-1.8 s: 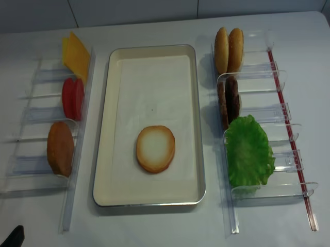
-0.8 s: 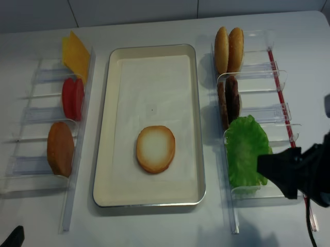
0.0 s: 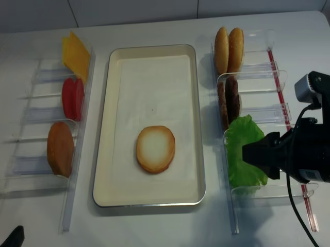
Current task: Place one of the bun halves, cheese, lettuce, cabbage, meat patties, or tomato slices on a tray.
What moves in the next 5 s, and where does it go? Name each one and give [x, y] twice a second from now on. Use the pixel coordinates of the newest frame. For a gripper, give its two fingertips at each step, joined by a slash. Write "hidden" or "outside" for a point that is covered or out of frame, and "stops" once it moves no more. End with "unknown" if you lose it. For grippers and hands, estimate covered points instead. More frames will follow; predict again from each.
round green lettuce leaf: [248, 152] [248, 152] [247, 152] [246, 152] [230, 146] [214, 140] [165, 138] [141, 142] [141, 149] [148, 147] [152, 144]
right gripper: [243, 153]/[250, 156] [247, 157]/[252, 159] [242, 152]/[246, 154] [238, 147]/[240, 149] [226, 140]/[228, 142] [215, 132]/[217, 134] [165, 129]/[167, 131] [140, 132]/[142, 134] [140, 136]/[142, 138] [147, 134]/[149, 136] [150, 134]/[153, 137]

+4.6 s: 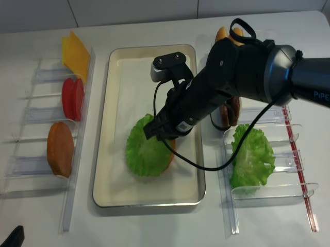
right gripper: [147, 134]/[150, 136] [151, 134]/[154, 137] [156, 131]/[161, 134] [161, 127]/[168, 130] [183, 113]/[191, 117] [221, 123]/[229, 127] [283, 135]/[291, 140] [319, 153]/[325, 163] outside outside outside

